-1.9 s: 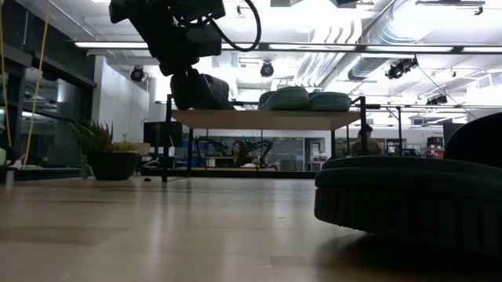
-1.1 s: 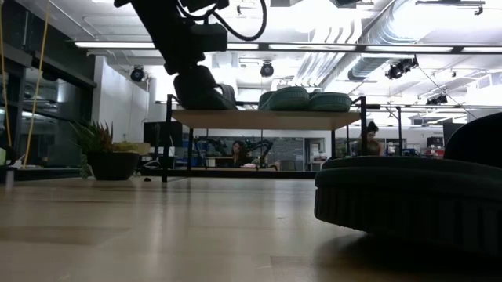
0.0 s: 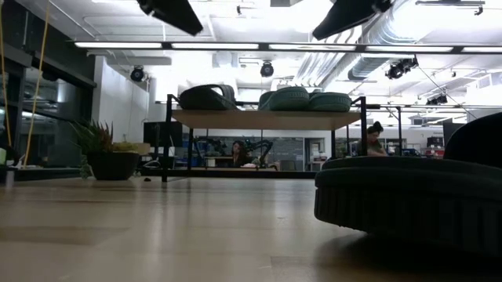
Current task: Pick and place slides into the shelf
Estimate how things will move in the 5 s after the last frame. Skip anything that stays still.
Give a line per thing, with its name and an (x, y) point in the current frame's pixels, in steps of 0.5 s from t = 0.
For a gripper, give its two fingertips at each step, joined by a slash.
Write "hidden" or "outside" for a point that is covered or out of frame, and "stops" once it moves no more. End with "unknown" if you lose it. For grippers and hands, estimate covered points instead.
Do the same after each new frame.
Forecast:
black slide sandal: (207, 97) (207, 97) (207, 97) (206, 97) (203, 99) (193, 99) stops
wooden shelf with black metal frame: (265, 135) (265, 135) (265, 135) (264, 135) (261, 135) (253, 136) stops
robot's left gripper: (196, 35)/(201, 34) (191, 25)/(194, 25) (190, 25)/(193, 24) (189, 24)/(192, 24) (189, 24)/(192, 24) (189, 25)/(192, 24) (188, 24)/(192, 24) (188, 25)/(192, 24) (188, 25)/(192, 24) (187, 25)/(191, 25) (179, 31)/(183, 33)
robot's right gripper: (314, 37)/(315, 38) (280, 43)/(282, 45) (253, 59)/(256, 63) (242, 81)/(246, 84) (222, 91)/(227, 93) (212, 86)/(217, 88) (220, 94)/(226, 95) (214, 89)/(219, 91) (216, 91)/(221, 93) (211, 81)/(216, 82) (236, 98)/(240, 96)

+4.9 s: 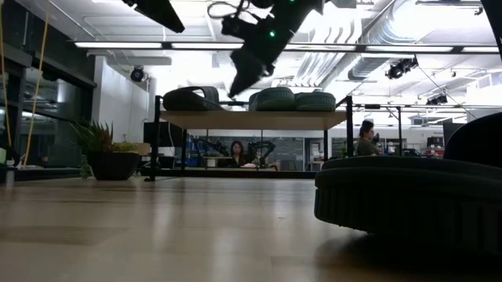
robot's left gripper: (179, 31)/(183, 33) (180, 31)/(184, 33) (180, 30)/(184, 32) (191, 49)/(195, 53) (220, 50)/(221, 52) (232, 67)/(232, 67) (235, 97)/(234, 97) (229, 105)/(229, 106) (223, 105)/(224, 108) (221, 105)/(222, 108) (219, 104)/(221, 108)
robot's right gripper: (232, 97)/(236, 94) (234, 94)/(238, 94) (230, 86)/(234, 87) (237, 81)/(241, 82) (266, 24)/(270, 27) (269, 21)/(272, 24) (274, 29)/(277, 32) stops

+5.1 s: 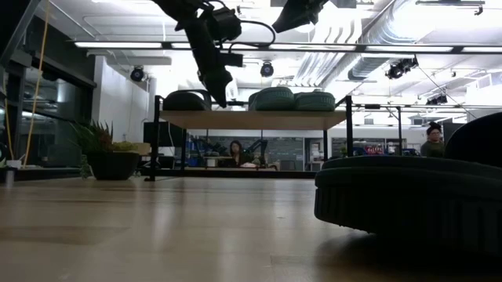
robot's left gripper: (219, 104)/(222, 108) (229, 101)/(230, 105) (239, 97)/(241, 99) (245, 94)/(247, 96) (258, 95)/(260, 96) (265, 81)/(268, 82) (251, 64)/(254, 64) (239, 52)/(241, 50) (234, 38)/(235, 35) (217, 28)/(217, 21) (209, 20)/(208, 12)
robot's right gripper: (274, 28)/(276, 32) (274, 28)/(276, 32) (273, 28)/(276, 31) (273, 28)/(276, 31) (273, 27)/(275, 30) (273, 27)/(275, 30) (280, 34)/(282, 37) (306, 24)/(306, 31) outside/(318, 9) outside/(333, 0) (368, 12)/(362, 27)

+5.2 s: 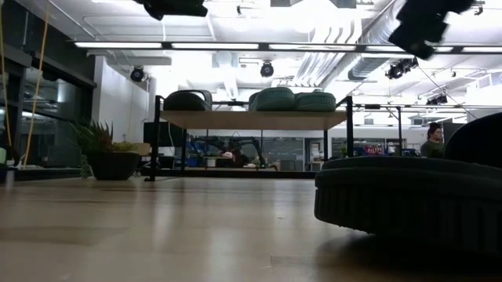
black slide sandal: (439, 192) (439, 192) (439, 192) (438, 192) (436, 193) (427, 196) (421, 197) (407, 191) (382, 171) (350, 99) (325, 47)
robot's left gripper: (206, 14)/(205, 6) (206, 14)/(205, 7) (206, 14)/(205, 7) (206, 14)/(205, 7) (206, 14)/(205, 7) (206, 14)/(205, 7) (206, 14)/(205, 7) (206, 14)/(205, 7) (206, 14)/(205, 6) (208, 5)/outside outside
robot's right gripper: (397, 20)/(390, 39) (457, 40)/(447, 67) outside outside outside outside outside outside (477, 108)/(477, 108) (408, 49)/(408, 49) (378, 6)/(378, 6)

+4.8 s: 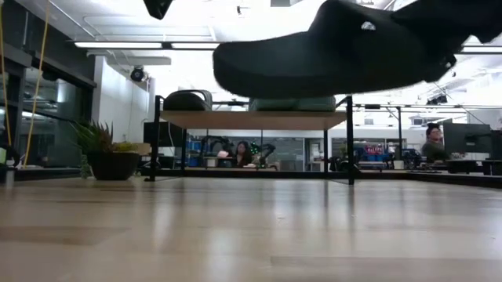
black slide sandal: (331, 55) (317, 36) (295, 5) (291, 4) (287, 4) (280, 2) (274, 1) (269, 2) (255, 1) hidden hidden
robot's left gripper: outside outside outside outside (221, 8)/outside (222, 12)/outside (220, 17)/outside (223, 9)/outside outside outside outside
robot's right gripper: (389, 20)/(389, 20) (359, 10)/(359, 10) outside outside outside outside outside outside outside outside outside

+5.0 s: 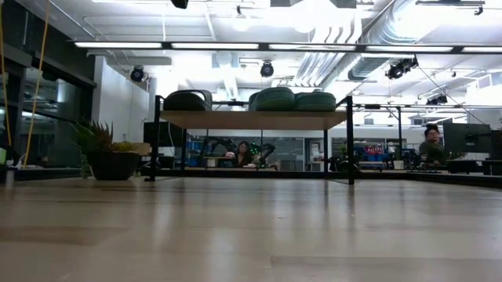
black slide sandal: hidden hidden hidden hidden (263, 1) (268, 21) (277, 47) stops
robot's left gripper: outside outside outside outside outside (218, 21)/(220, 14) (233, 46)/(234, 40) stops
robot's right gripper: outside outside outside outside outside outside (345, 18)/outside (346, 43)/(338, 11) (329, 46)/(324, 14) (315, 48)/(313, 22) (313, 36)/(312, 25)

